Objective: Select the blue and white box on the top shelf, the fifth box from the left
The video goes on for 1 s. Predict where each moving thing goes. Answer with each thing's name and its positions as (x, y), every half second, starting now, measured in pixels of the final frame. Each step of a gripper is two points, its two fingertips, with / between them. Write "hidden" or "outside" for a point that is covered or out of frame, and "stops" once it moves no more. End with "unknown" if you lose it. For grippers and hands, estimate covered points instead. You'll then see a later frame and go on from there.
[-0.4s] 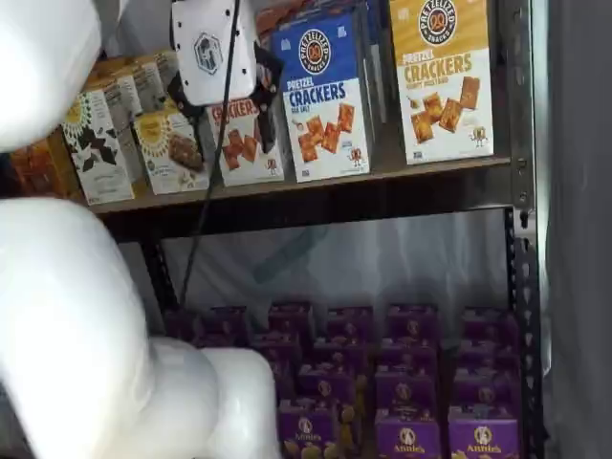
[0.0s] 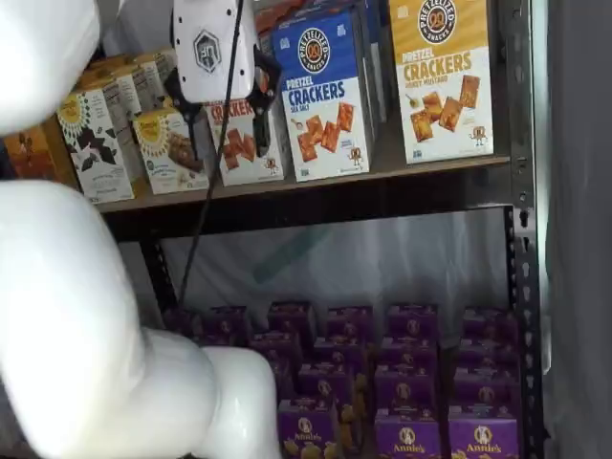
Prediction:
white gripper with black fingers: (197, 160)/(261, 158) (223, 150)/(284, 140) (247, 101)/(307, 95)

